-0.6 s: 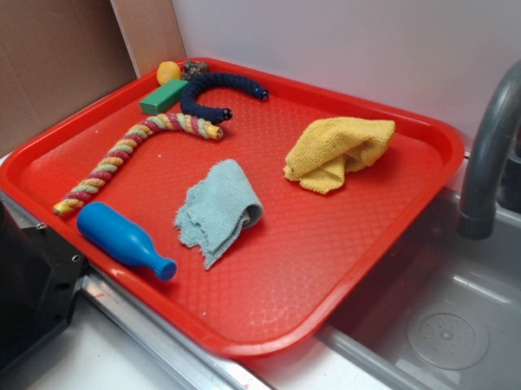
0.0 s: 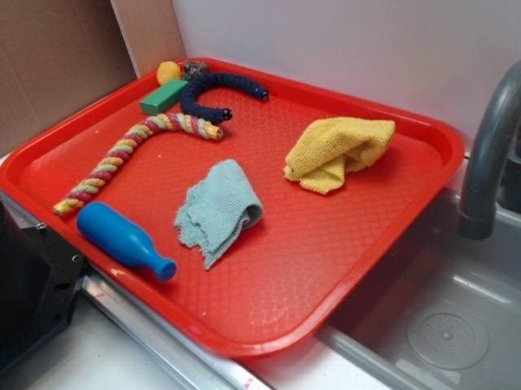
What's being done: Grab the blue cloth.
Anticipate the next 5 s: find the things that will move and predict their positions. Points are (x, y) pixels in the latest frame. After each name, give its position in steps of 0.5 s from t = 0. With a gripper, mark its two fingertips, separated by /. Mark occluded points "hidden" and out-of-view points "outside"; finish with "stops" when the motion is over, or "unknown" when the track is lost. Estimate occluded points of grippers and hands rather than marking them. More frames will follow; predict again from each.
light blue cloth: (218, 210) (218, 210) (218, 210) (214, 210) (190, 208) (181, 207) (177, 211) (175, 212) (173, 213) (171, 201) (174, 139)
robot's right gripper: outside/(87, 9) (203, 67)/(222, 100) (223, 98)/(234, 136) (256, 209)/(263, 253) (228, 206)/(239, 247) (163, 196)/(185, 236) (168, 176)/(213, 199) (174, 199)/(219, 219) (186, 205)/(216, 218) (193, 209)/(207, 216) (201, 139)/(211, 145)

